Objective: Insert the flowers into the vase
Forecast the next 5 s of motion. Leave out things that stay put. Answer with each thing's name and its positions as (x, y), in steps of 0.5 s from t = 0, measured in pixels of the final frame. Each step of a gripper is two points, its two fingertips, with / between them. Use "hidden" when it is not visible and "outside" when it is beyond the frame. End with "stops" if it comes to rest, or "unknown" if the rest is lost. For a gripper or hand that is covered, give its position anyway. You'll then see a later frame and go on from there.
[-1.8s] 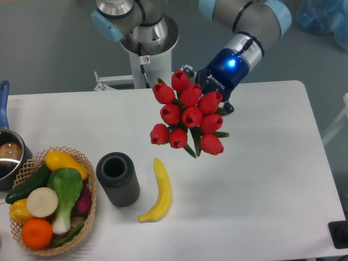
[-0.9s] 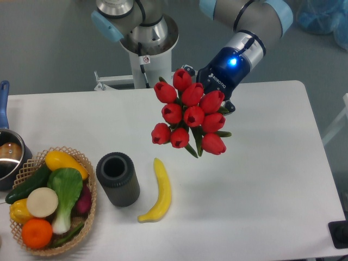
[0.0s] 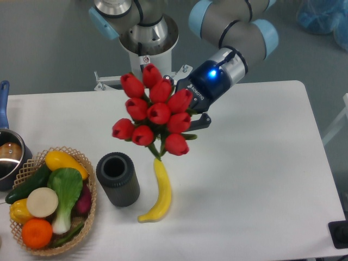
red tulip bouquet: (154, 111) (140, 102) (125, 94) (112, 102) (104, 114) (105, 126) (107, 135) (109, 142) (111, 147) (112, 151) (112, 155)
gripper: (157, 136)/(147, 126) (147, 132)/(138, 122) (132, 127)/(124, 117) (113, 135)/(106, 124) (111, 145)/(104, 135) (109, 152)/(103, 142) (111, 157)/(104, 147) (113, 161)/(107, 151) (115, 165)/(109, 156) stops

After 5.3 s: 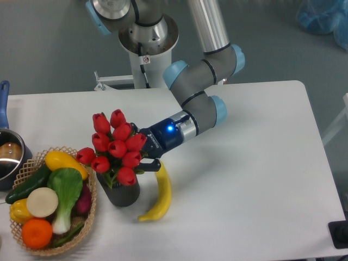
red tulip bouquet: (113, 158) (114, 160) (111, 161) (107, 165) (111, 164) (117, 159) (120, 162) (118, 163) (111, 168) (103, 176) (102, 175)
dark grey ribbed vase: (118, 179) (118, 179) (118, 179) (118, 179) (118, 180) (118, 183) (117, 186) stops
gripper: (116, 169)/(110, 159) (117, 170)/(110, 160) (117, 172)/(110, 162) (118, 173)/(110, 161) (120, 175)/(109, 158) (121, 177)/(109, 157) (124, 178)/(109, 154) (125, 178)/(109, 152) (128, 179)/(109, 149) (127, 178)/(110, 149) (147, 164)/(128, 138)

